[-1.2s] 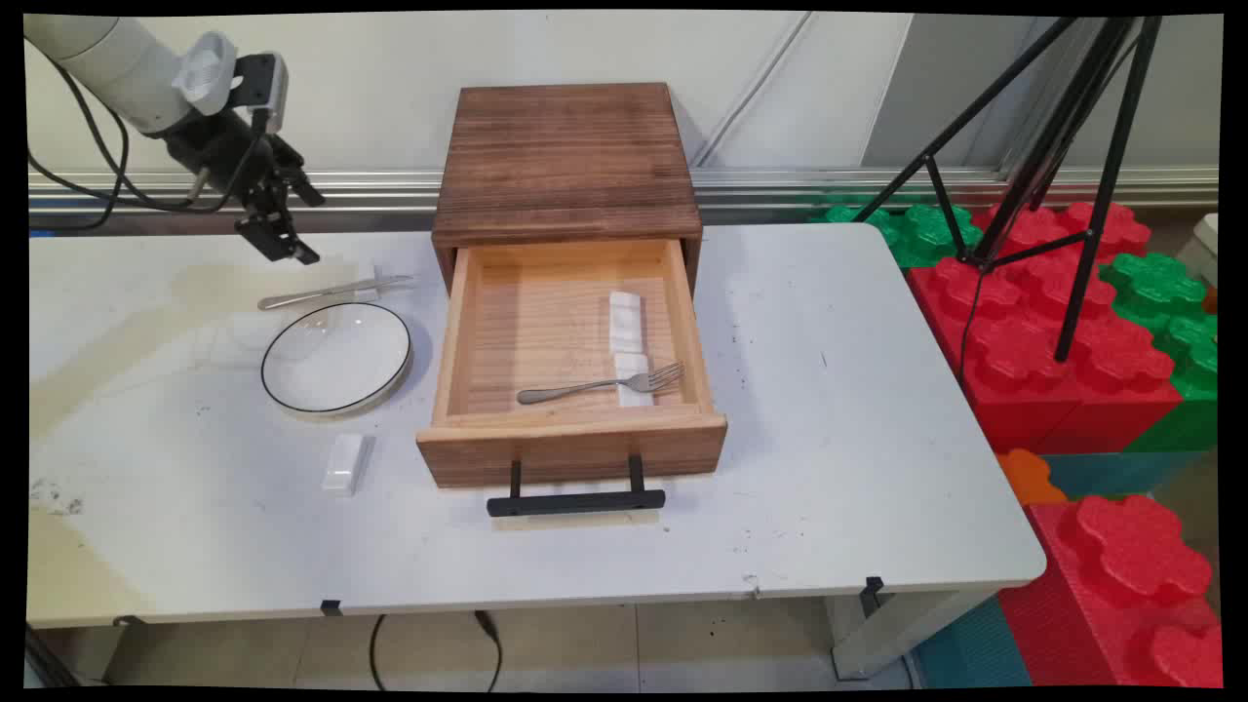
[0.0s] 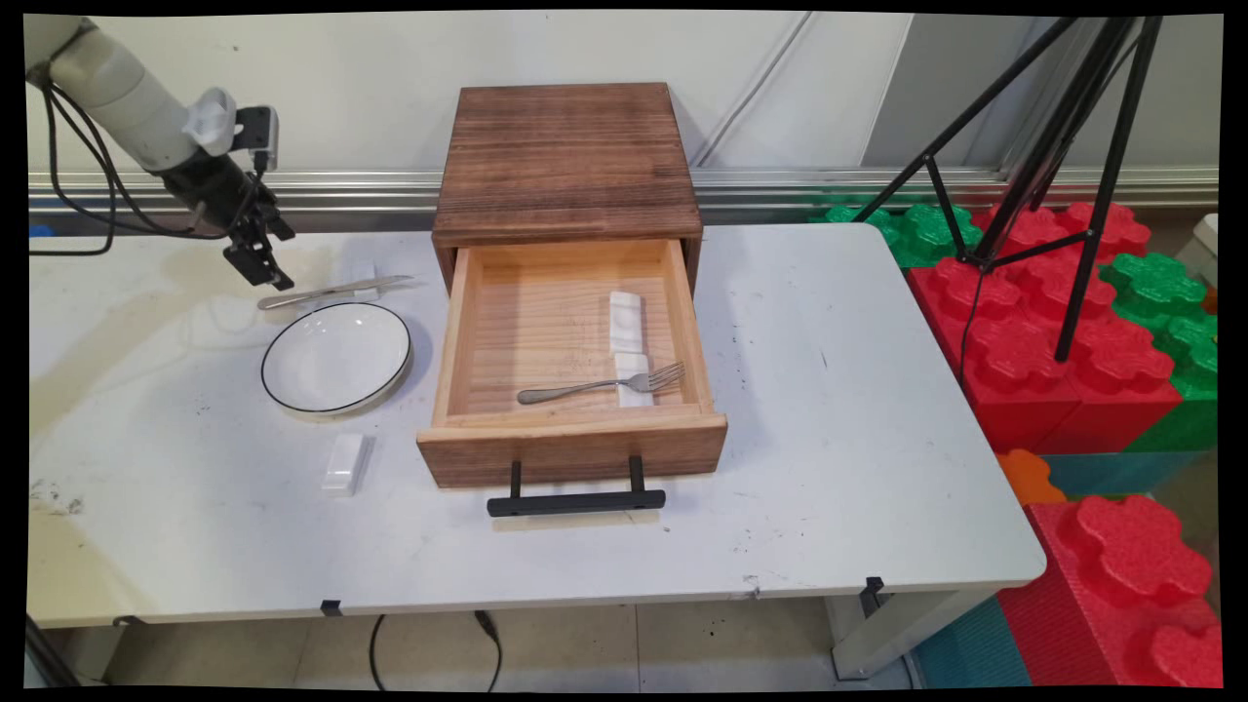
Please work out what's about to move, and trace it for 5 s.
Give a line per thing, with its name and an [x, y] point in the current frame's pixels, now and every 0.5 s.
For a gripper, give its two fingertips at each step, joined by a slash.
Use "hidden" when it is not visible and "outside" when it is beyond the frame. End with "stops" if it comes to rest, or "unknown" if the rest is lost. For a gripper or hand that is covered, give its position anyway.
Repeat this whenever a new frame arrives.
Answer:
silver table knife: [335, 291] [335, 291] [335, 291] [335, 288] [335, 281] [335, 259] [340, 233] [347, 208] [407, 204] [466, 214] [506, 240]
black robot gripper: [287, 287]/[289, 236] [299, 296]/[300, 249] [312, 306]/[312, 261] [320, 298]/[322, 288] [320, 295]/[322, 283] [321, 271]/[323, 261] [327, 247]/[330, 236] [333, 224]/[337, 212] [390, 222]/[394, 209] [446, 233]/[449, 220] [486, 257]/[488, 246]

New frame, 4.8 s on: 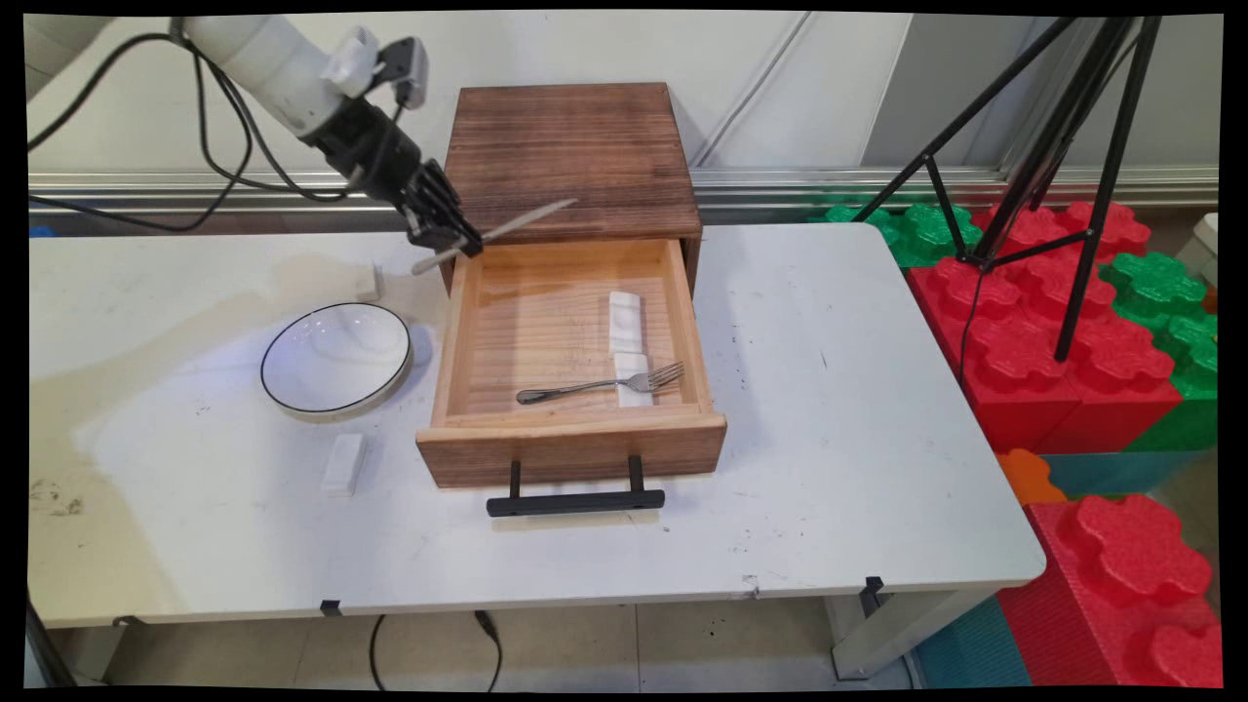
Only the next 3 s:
silver table knife: [493, 234] [524, 249] [548, 256] [564, 264] [567, 278] [563, 304] [559, 310]
black robot gripper: [474, 252]/[476, 240] [505, 266]/[507, 254] [527, 274]/[529, 262] [544, 280]/[546, 268] [549, 293]/[552, 281] [547, 310]/[551, 294] [546, 321]/[547, 278]

